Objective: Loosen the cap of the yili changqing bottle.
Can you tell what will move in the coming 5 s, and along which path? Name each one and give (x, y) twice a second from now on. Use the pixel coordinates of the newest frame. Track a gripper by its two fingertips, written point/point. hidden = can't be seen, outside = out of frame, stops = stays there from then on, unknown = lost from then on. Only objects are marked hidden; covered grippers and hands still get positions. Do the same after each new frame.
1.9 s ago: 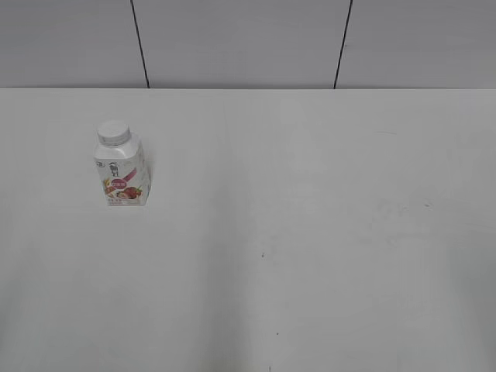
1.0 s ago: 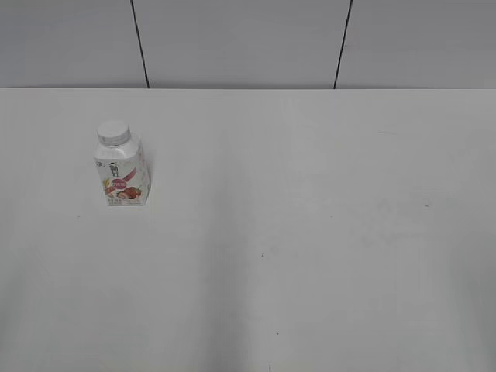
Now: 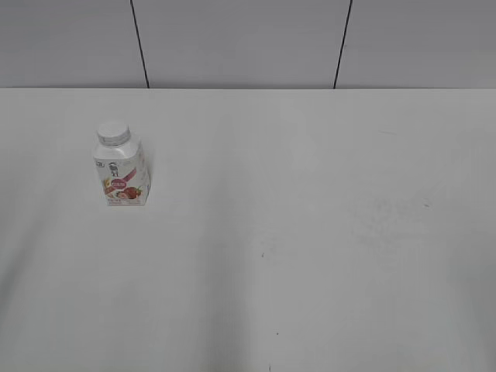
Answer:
robot's left gripper: outside outside outside outside/(40, 122) (32, 135)/(60, 147) (61, 138)/(65, 165) (79, 150)/(81, 172) (106, 159)/(106, 182) (134, 170)/(132, 193) (146, 179)/(144, 201) (147, 178)/(145, 196)

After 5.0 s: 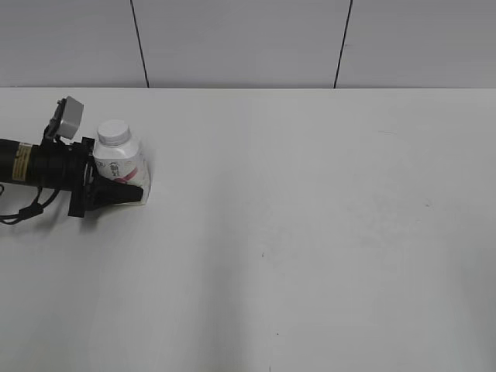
white yogurt bottle: (122, 167) (179, 169) (251, 174) (258, 189) (259, 189) (259, 190) stops
white bottle cap: (114, 132) (175, 131) (250, 137) (259, 152) (260, 153) stops
robot's left gripper: (147, 178)/(145, 196) (207, 176)/(205, 195) (270, 186)/(271, 207) (274, 198)/(278, 219) (275, 198)/(278, 219) (276, 198)/(279, 222) (276, 193)/(278, 218) (270, 194)/(272, 219) stops

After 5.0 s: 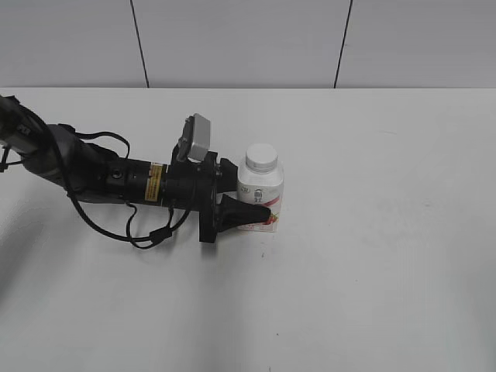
robot's right gripper: outside outside outside (466, 145)/outside (316, 131)/(359, 142) (264, 125)/(302, 134) (255, 146)/(292, 154) (245, 154)/(281, 162) (239, 156)/(275, 163) (244, 157)/(274, 163) (245, 158)/(273, 162)

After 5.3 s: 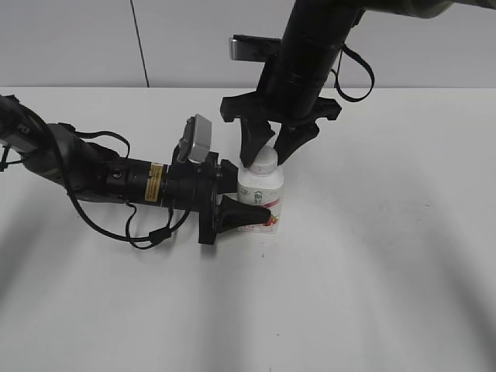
robot's right gripper: (245, 161)/(272, 159) (250, 168)/(265, 154) (258, 171)/(260, 151) (263, 171)/(257, 150) (260, 173)/(254, 149) (258, 166)/(255, 135) (245, 142)/(275, 129) (253, 133)/(296, 137) (243, 143)/(284, 149) (240, 159)/(281, 164) (244, 160)/(277, 165)

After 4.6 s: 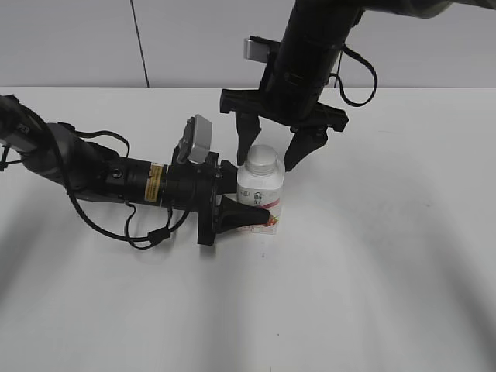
robot's right gripper: (241, 160)/(281, 165) (245, 160)/(275, 164) (245, 160)/(274, 163) (250, 168)/(269, 156) (258, 171)/(261, 151) (260, 170)/(259, 150) (260, 171)/(259, 149) (257, 175)/(258, 146) (252, 153)/(262, 126) (239, 132)/(276, 128) (244, 127)/(286, 132)

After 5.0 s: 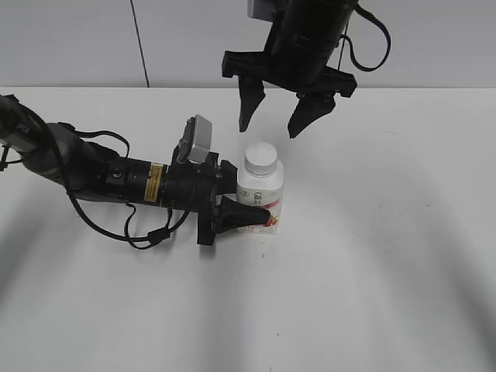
white bottle cap: (261, 156) (261, 156) (261, 156) (262, 156) (263, 156) (263, 157) (264, 157) (279, 147) (302, 132) (333, 131) (375, 156)
robot's right gripper: (243, 126)/(286, 133) (237, 142)/(279, 149) (239, 154)/(281, 161) (245, 156)/(275, 161) (246, 158)/(274, 158) (255, 166)/(267, 152) (262, 169)/(262, 149) (263, 163)/(262, 143) (281, 144)/(286, 125) (352, 129)/(371, 121) (417, 176)/(440, 177)

